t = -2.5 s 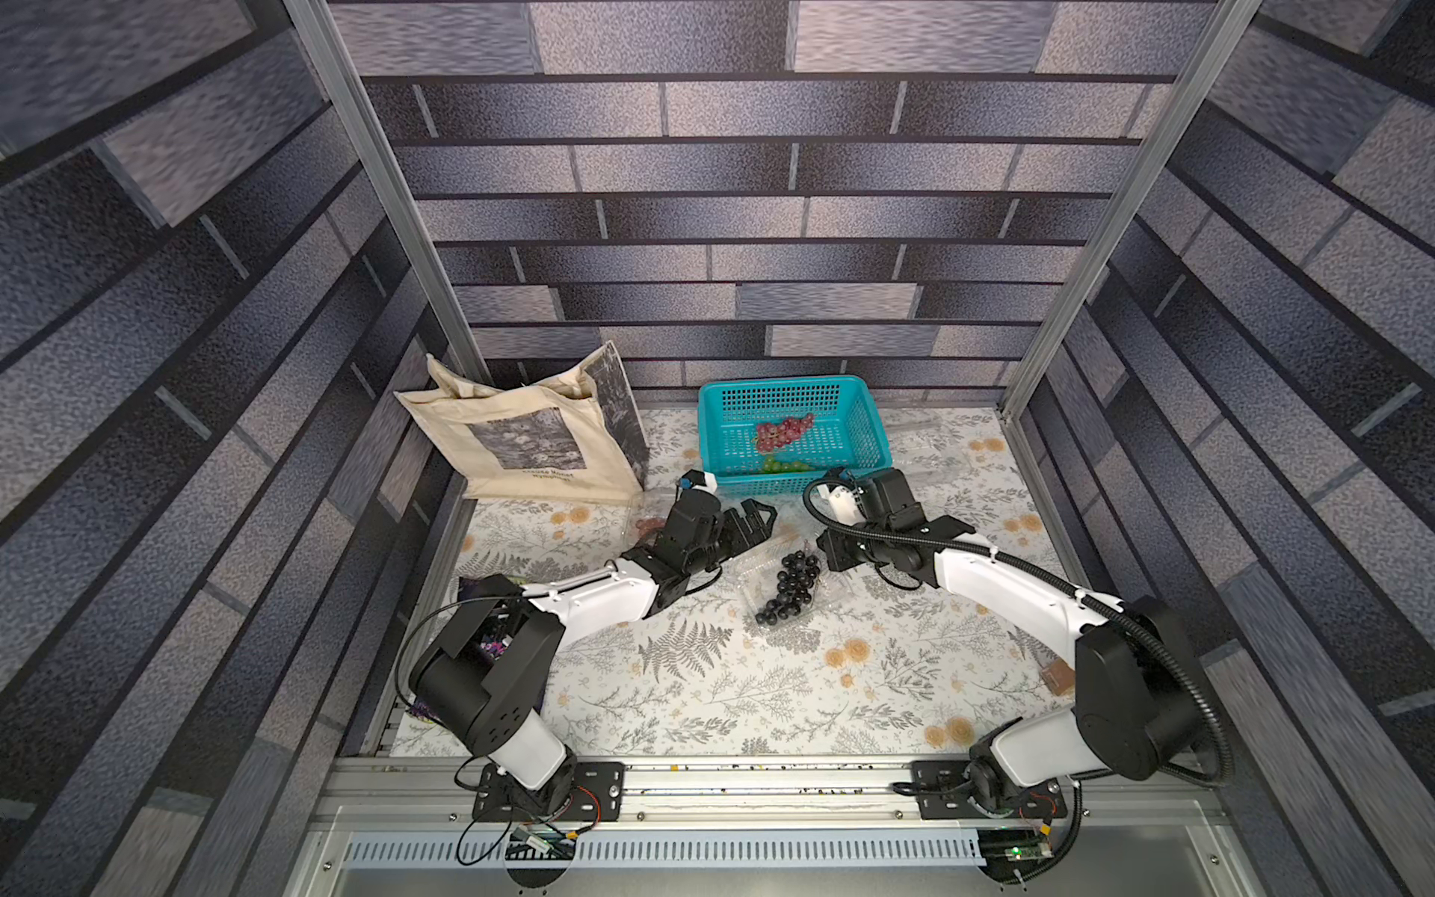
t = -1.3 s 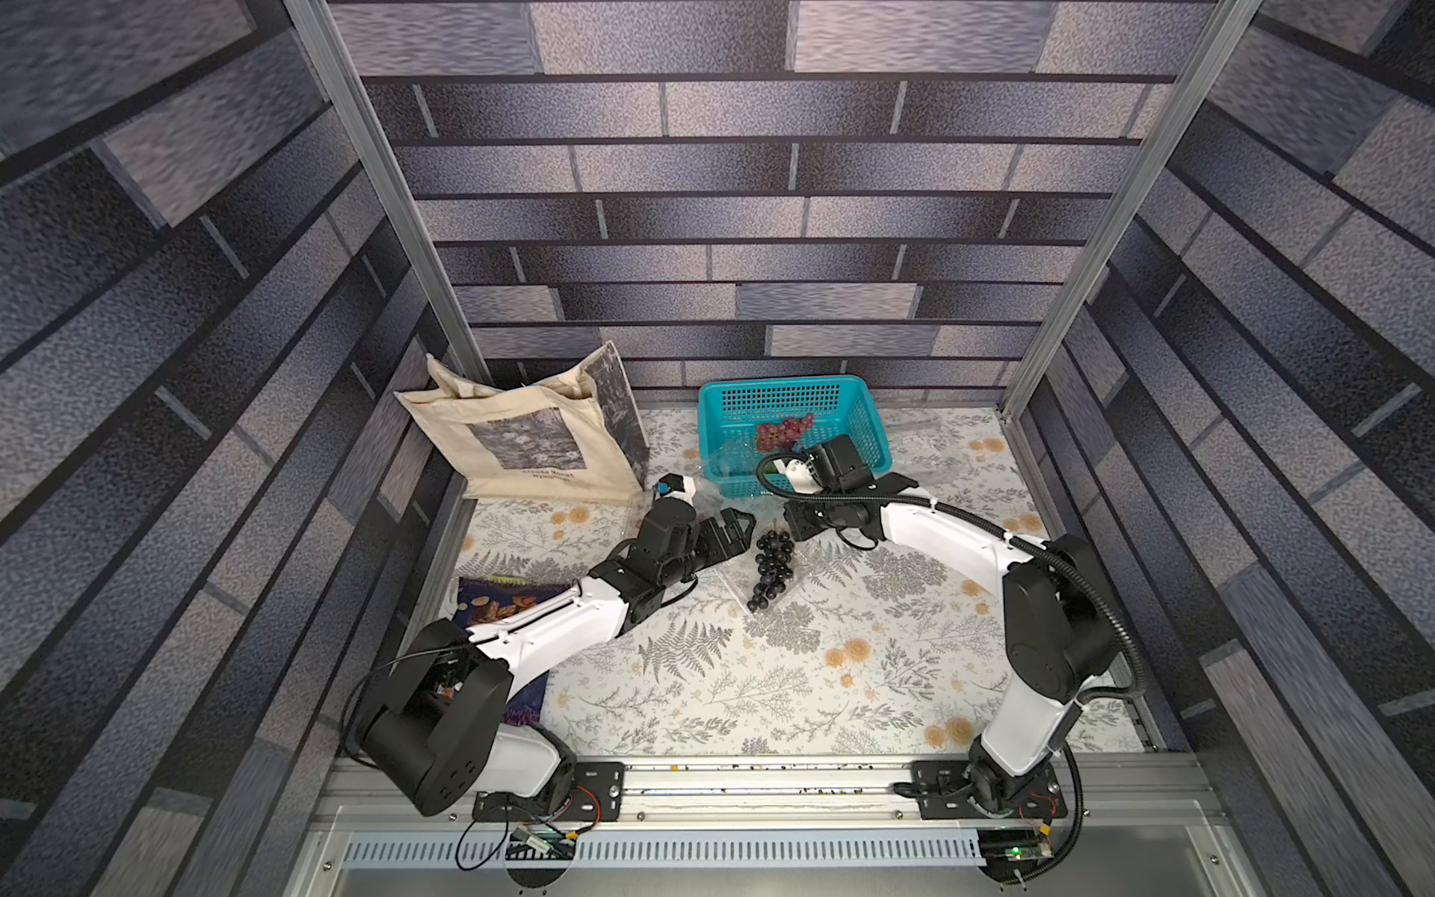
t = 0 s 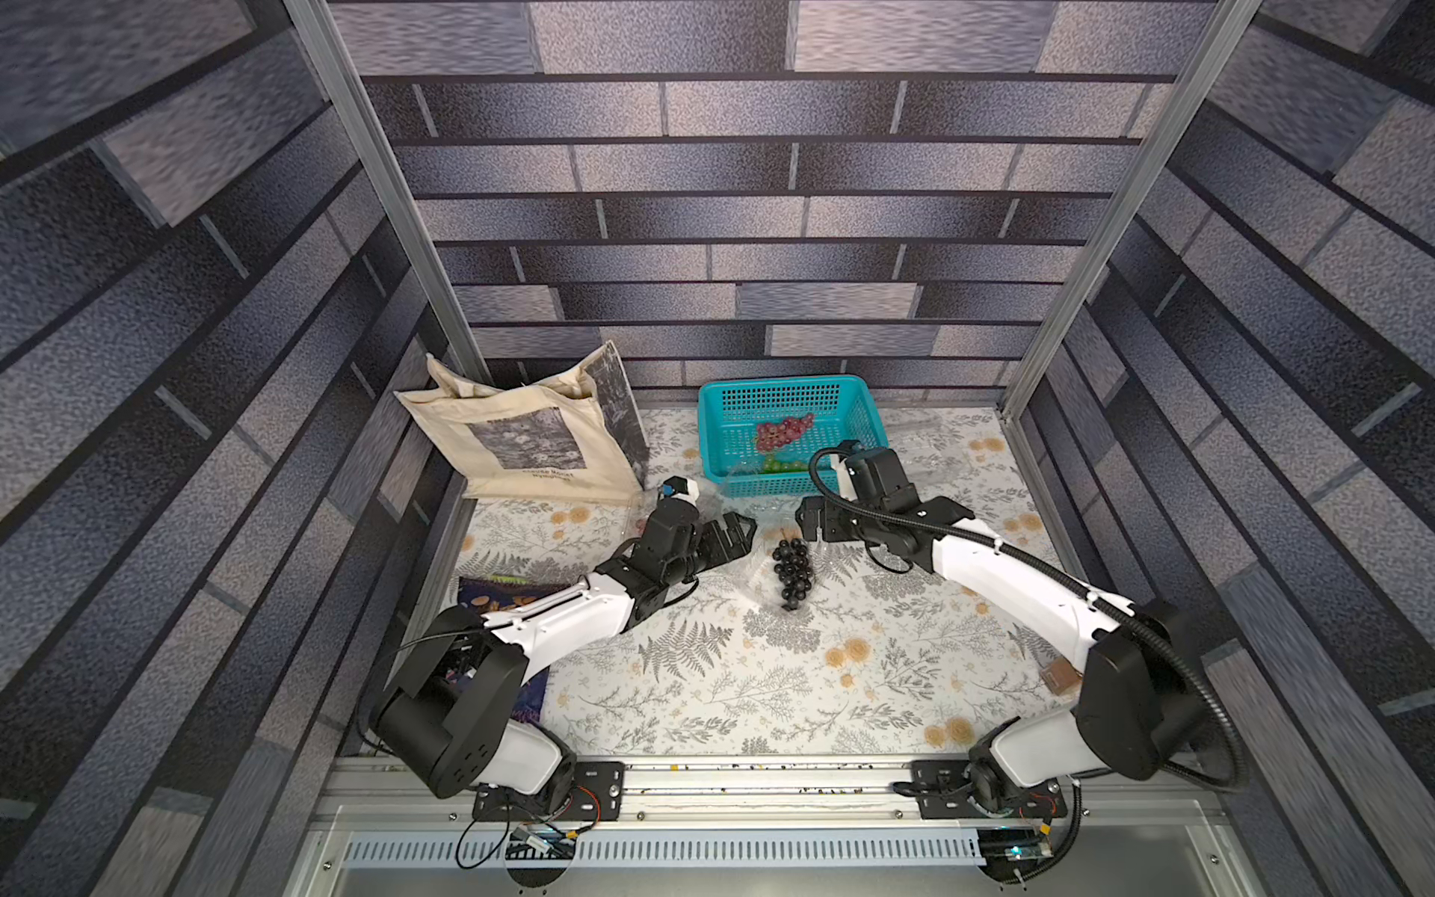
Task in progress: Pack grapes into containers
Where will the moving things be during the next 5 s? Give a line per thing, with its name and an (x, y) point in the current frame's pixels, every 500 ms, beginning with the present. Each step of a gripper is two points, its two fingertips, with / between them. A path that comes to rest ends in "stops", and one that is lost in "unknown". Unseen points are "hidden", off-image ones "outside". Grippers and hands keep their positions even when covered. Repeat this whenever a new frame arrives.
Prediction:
robot's left gripper: (714, 543)/(755, 526) (713, 540)/(756, 525) (724, 535)/(768, 523) (729, 531)/(774, 520) (752, 525)/(799, 518) (772, 536)/(818, 529) (773, 554)/(818, 546) stops
robot's right gripper: (798, 516)/(849, 514) (810, 572)/(858, 585) (786, 554)/(830, 570) (776, 540)/(818, 558) (807, 528)/(847, 548) (838, 541)/(876, 565) (837, 527)/(867, 551) (830, 519)/(846, 536) (825, 520)/(835, 532) stops

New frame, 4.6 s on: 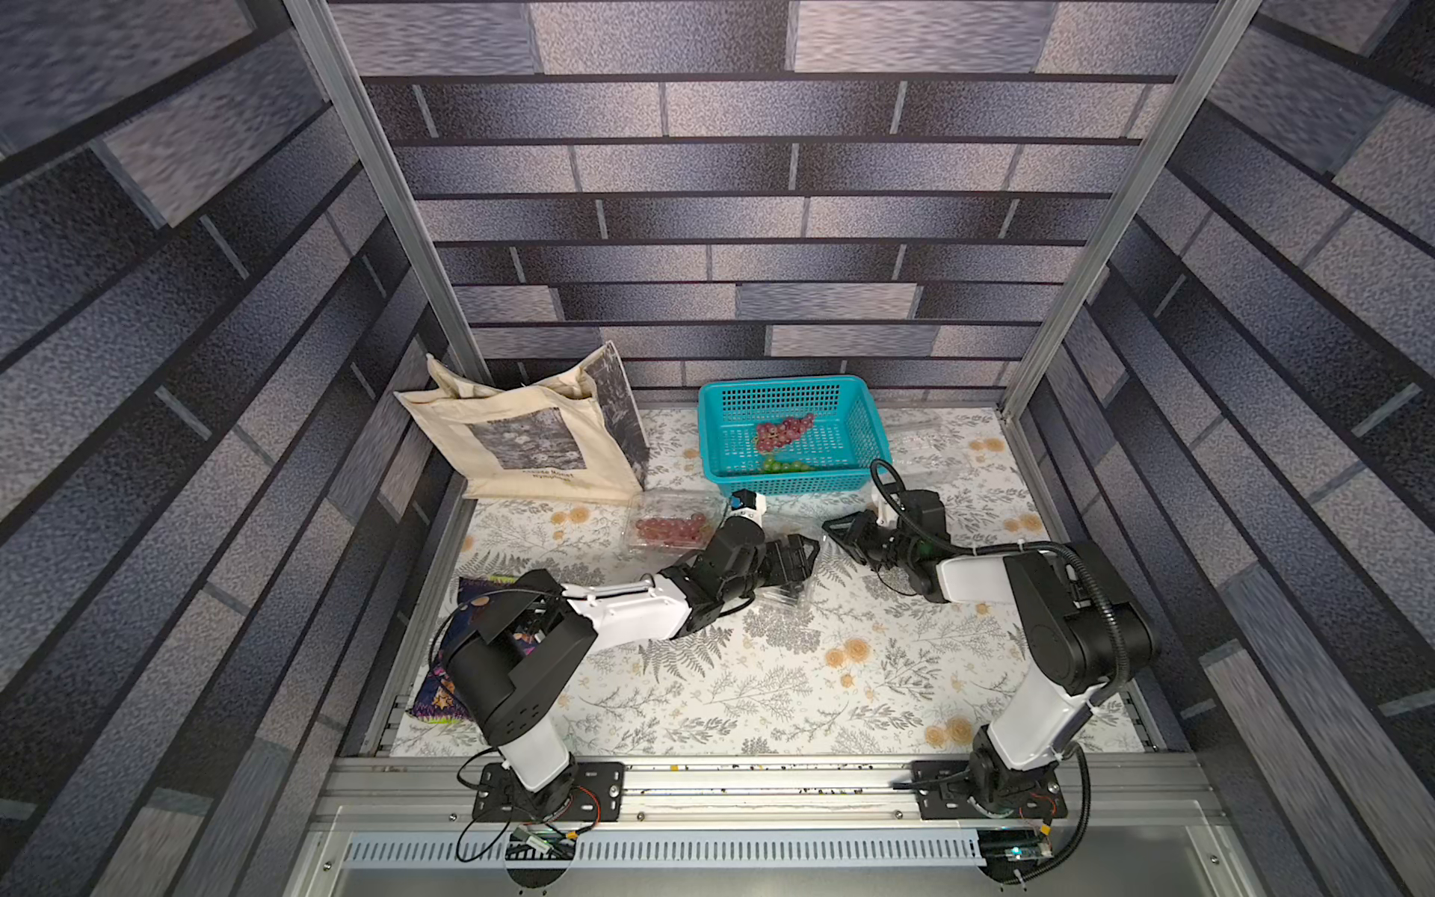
clear clamshell container: (785, 561) (785, 561) (785, 561) (780, 563) (777, 563) (773, 564) (769, 566) (770, 566) (780, 567) (800, 570) (814, 567)
robot's left gripper: (772, 554)/(816, 546) (772, 554)/(816, 547) (770, 554)/(815, 547) (767, 553)/(812, 547) (765, 552)/(810, 545) (758, 548)/(805, 545) (694, 579)/(740, 567) (714, 596)/(759, 580) (726, 574)/(770, 557) (751, 547)/(795, 533) (747, 537)/(792, 524)
robot's right gripper: (825, 524)/(830, 532) (820, 524)/(824, 530) (817, 530)/(821, 535) (815, 532)/(818, 536) (813, 538)/(815, 541) (816, 542)/(821, 549) (807, 516)/(834, 533) (780, 520)/(814, 526) (787, 539)/(822, 545) (807, 553)/(845, 560) (827, 558)/(867, 571)

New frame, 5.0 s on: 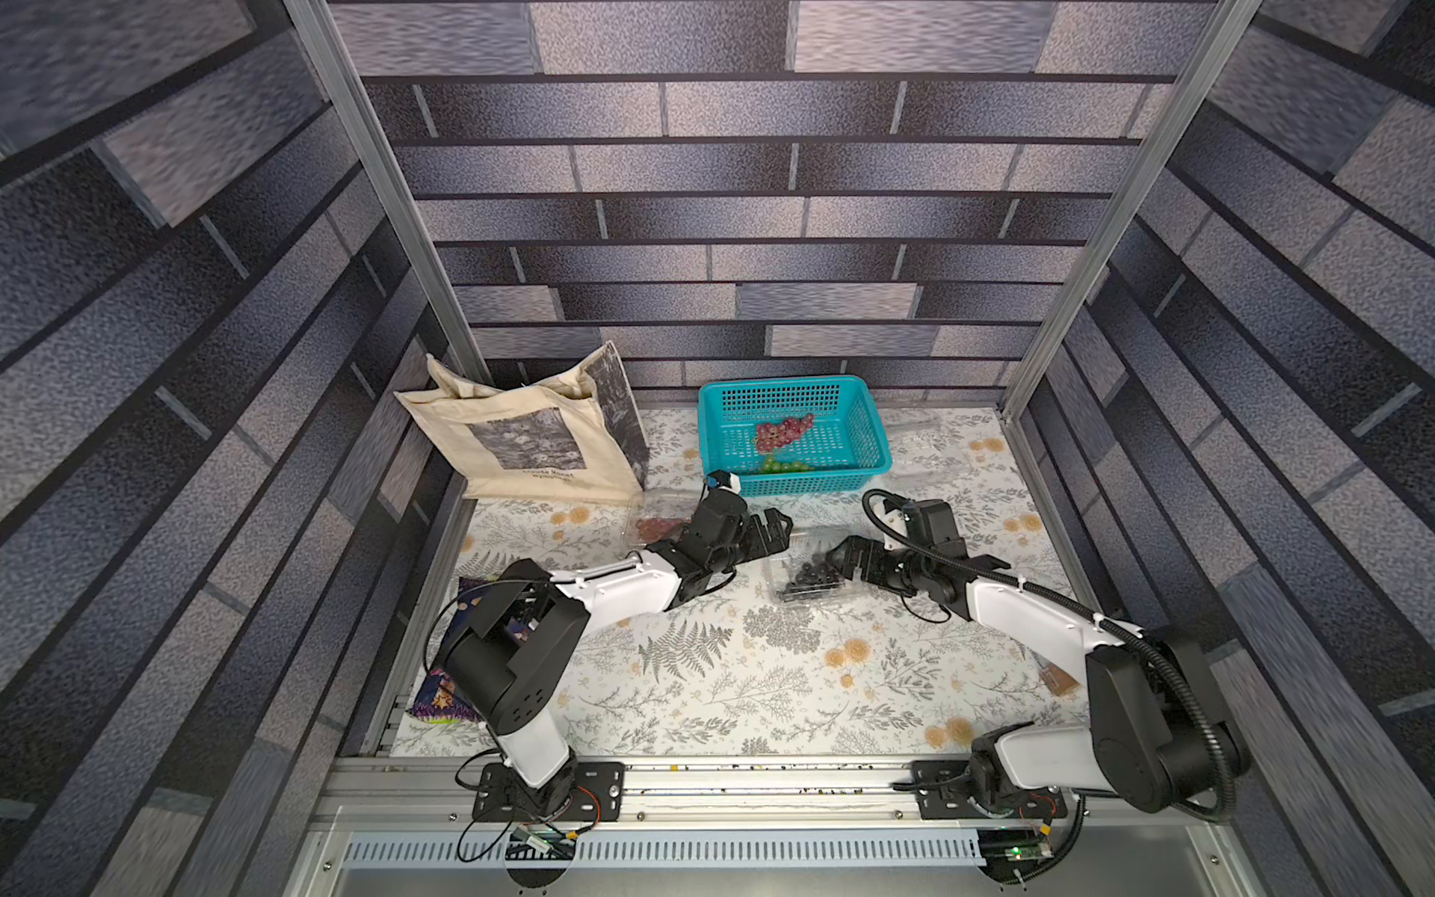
robot's left gripper: (747, 537)/(792, 524) (758, 560)/(804, 548) (758, 577)/(805, 563) (782, 553)/(826, 537) (750, 542)/(794, 527) (758, 593)/(796, 582) (758, 588)/(778, 579) (763, 581)/(777, 574) stops

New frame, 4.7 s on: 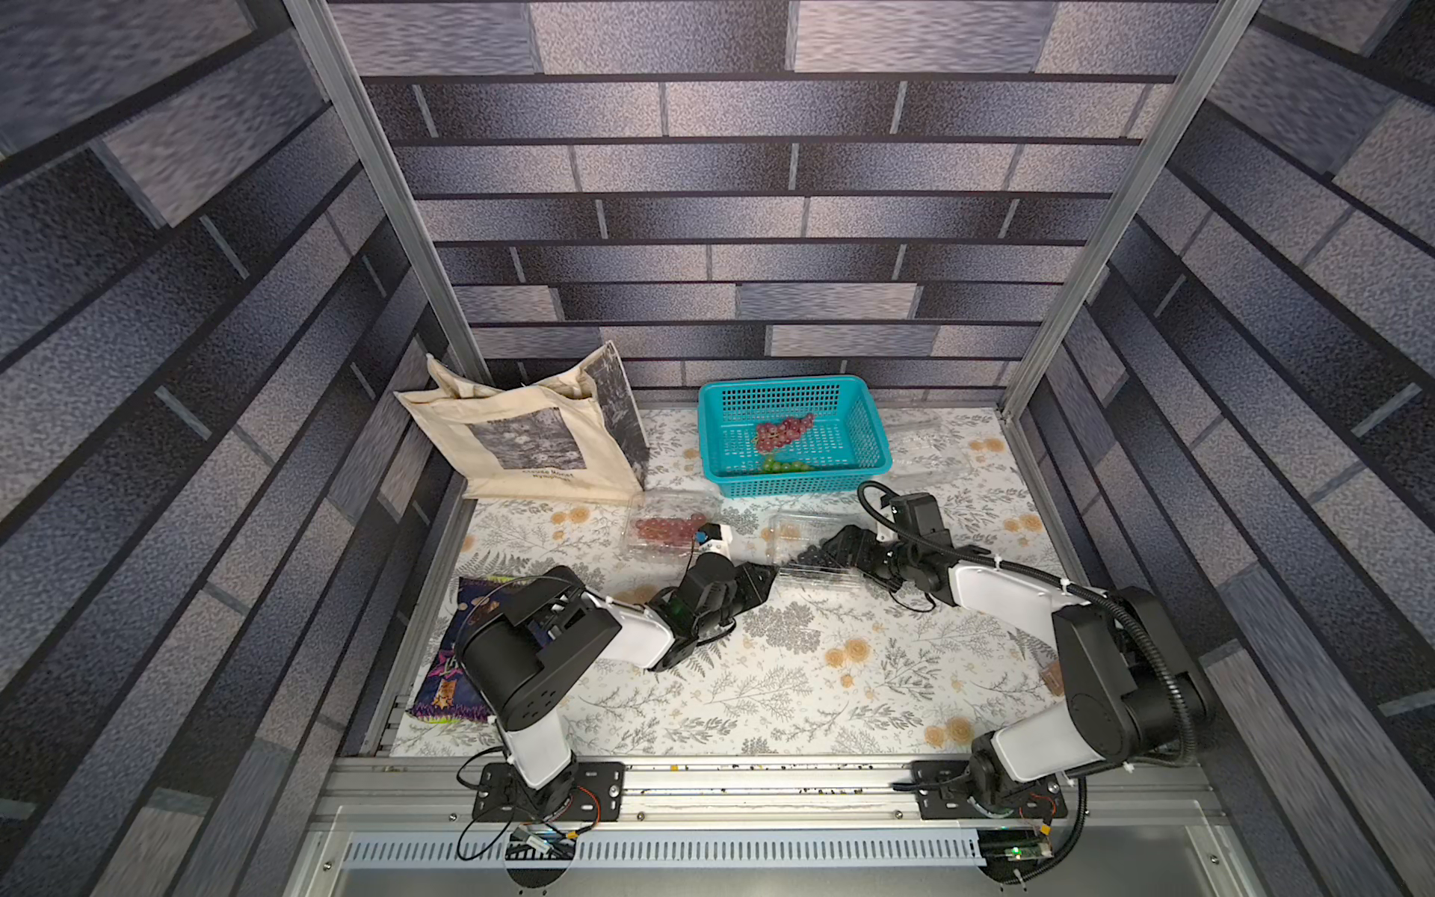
dark grape bunch: (818, 554) (816, 554) (814, 554) (798, 552) (778, 540) stops
clear clamshell container: (816, 547) (814, 547) (812, 547) (798, 543) (778, 534) stops
robot's left gripper: (768, 575)/(775, 572) (769, 573)/(773, 570) (753, 580)/(785, 565) (691, 557)/(732, 539) (656, 577)/(697, 556) (660, 580)/(702, 558) (664, 581)/(707, 562) (683, 564)/(730, 553) (749, 519)/(798, 518) (769, 490)/(816, 489) (780, 490)/(824, 487)
robot's right gripper: (822, 549)/(855, 567) (820, 549)/(854, 567) (818, 548)/(851, 566) (811, 544)/(844, 561) (790, 528)/(822, 545) (777, 524)/(809, 540) (776, 522)/(811, 540) (854, 478)/(897, 503) (939, 441)/(991, 466) (951, 450)/(993, 466) (948, 458)/(975, 469)

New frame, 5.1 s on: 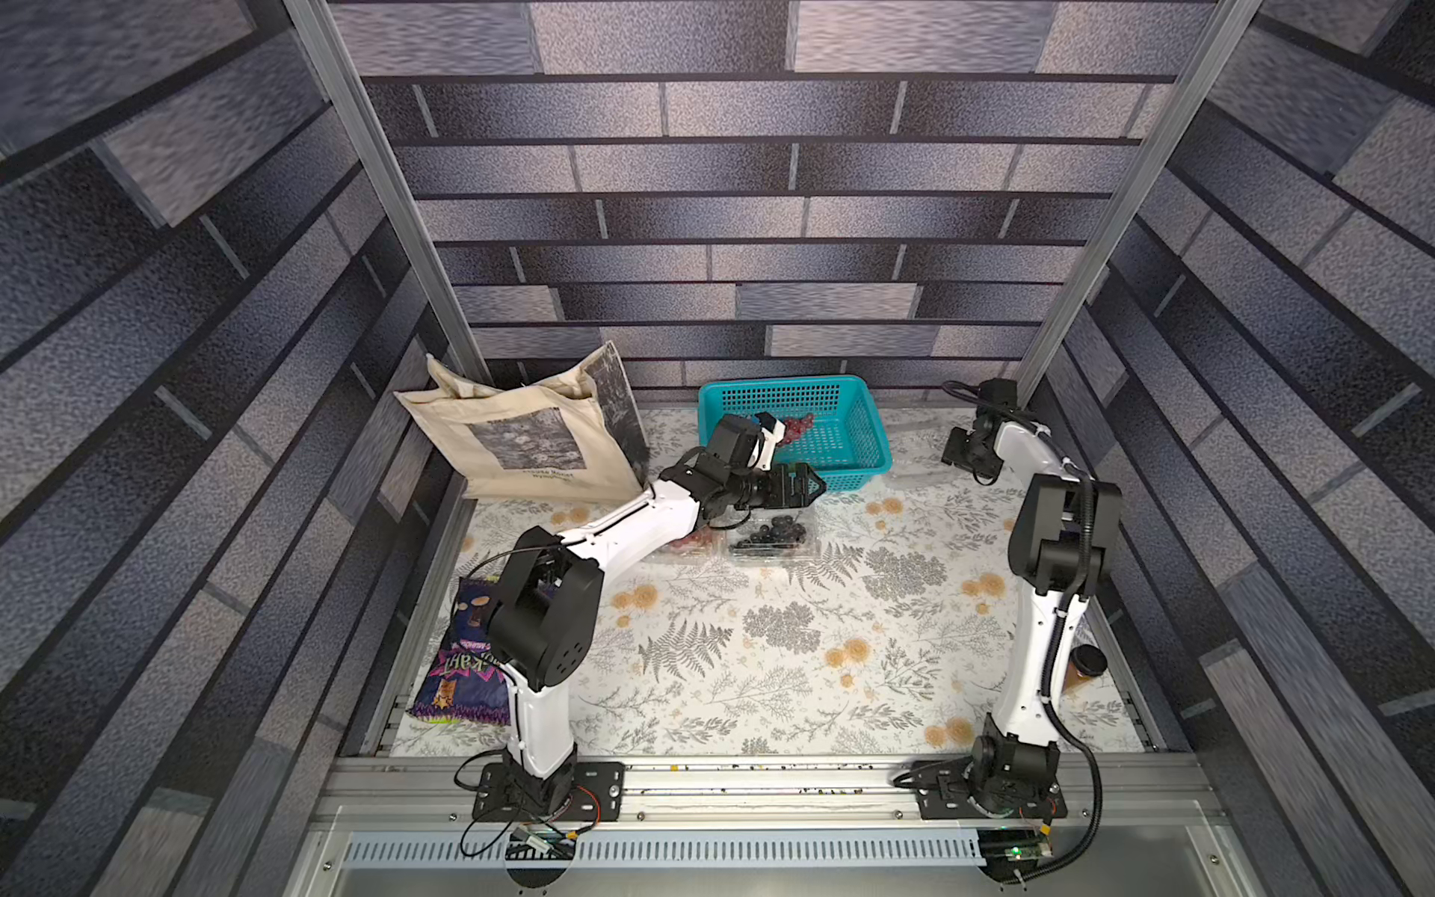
empty clear clamshell container: (926, 449) (924, 457) (928, 487) (933, 521) stops
robot's left gripper: (781, 491)/(824, 488) (780, 487)/(823, 483) (785, 474)/(829, 472) (776, 495)/(821, 494) (733, 495)/(780, 488) (684, 467)/(729, 449) (686, 462)/(729, 444) (691, 459)/(732, 443) (702, 450)/(728, 443) (705, 444)/(722, 440) (714, 425)/(721, 423)
robot's right gripper: (948, 457)/(972, 466) (951, 470)/(964, 476) (971, 495)/(984, 500) (975, 542)/(992, 552) (965, 499)/(1007, 525) (854, 418)/(902, 428) (794, 434)/(837, 439) (785, 434)/(827, 437) (778, 444)/(820, 447) (778, 457)/(820, 460) (782, 456)/(824, 459)

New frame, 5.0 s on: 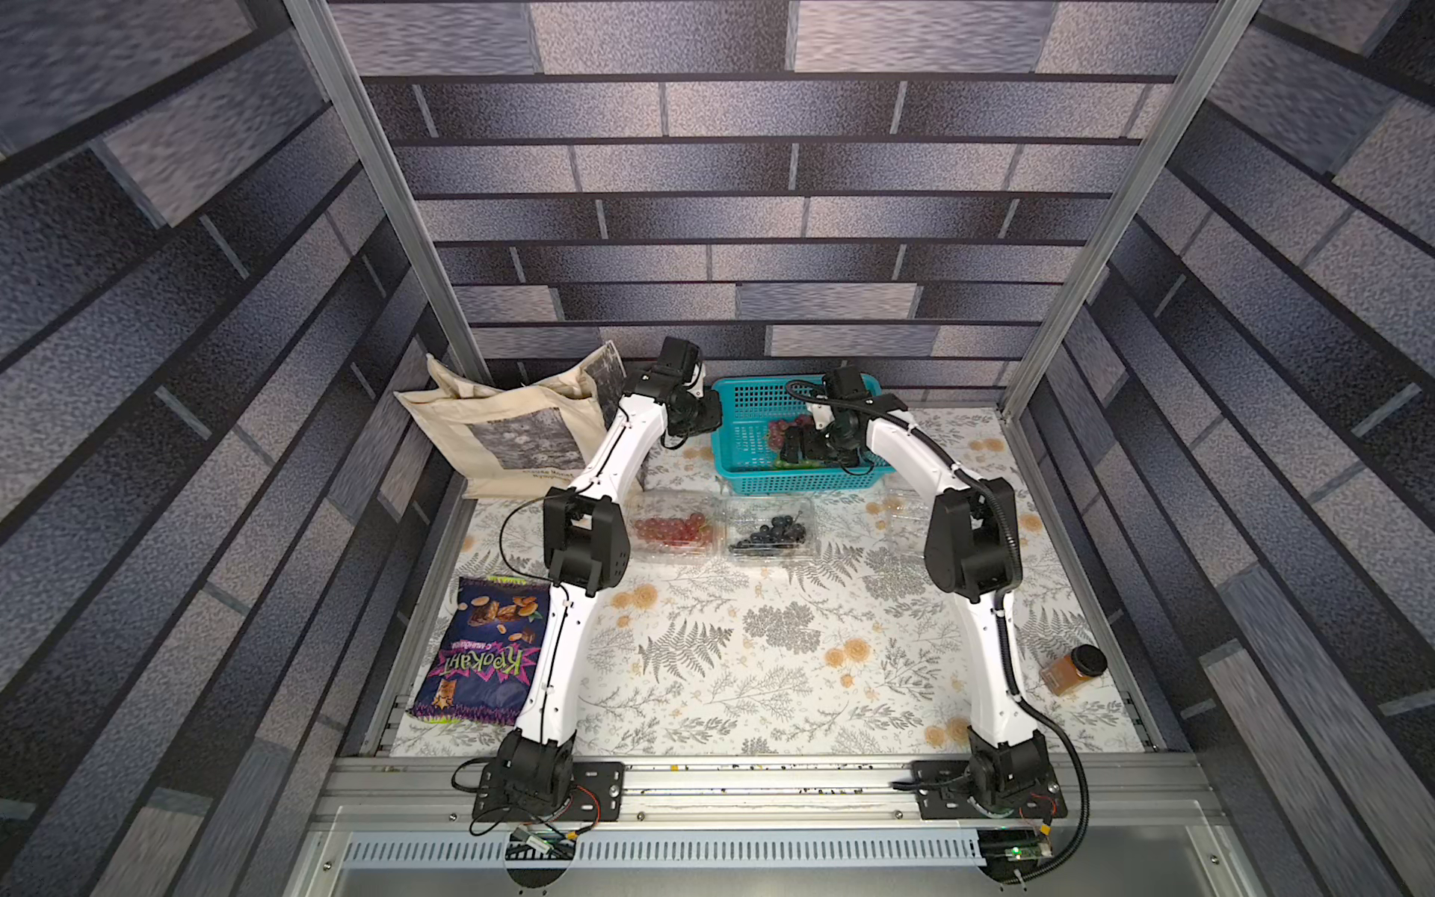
robot's left gripper: (714, 425)/(721, 423) (713, 423)/(727, 419) (708, 423)/(728, 419) (700, 426)/(731, 421) (694, 428)/(739, 421) (706, 443)/(749, 435) stops
robot's right gripper: (782, 456)/(824, 459) (786, 458)/(830, 459) (789, 463)/(831, 458) (786, 470)/(828, 464) (794, 460)/(838, 455) (801, 447)/(844, 447) (778, 454)/(819, 443) (786, 469)/(826, 453) (804, 451)/(847, 448) (804, 438)/(843, 437) (802, 444)/(828, 439)

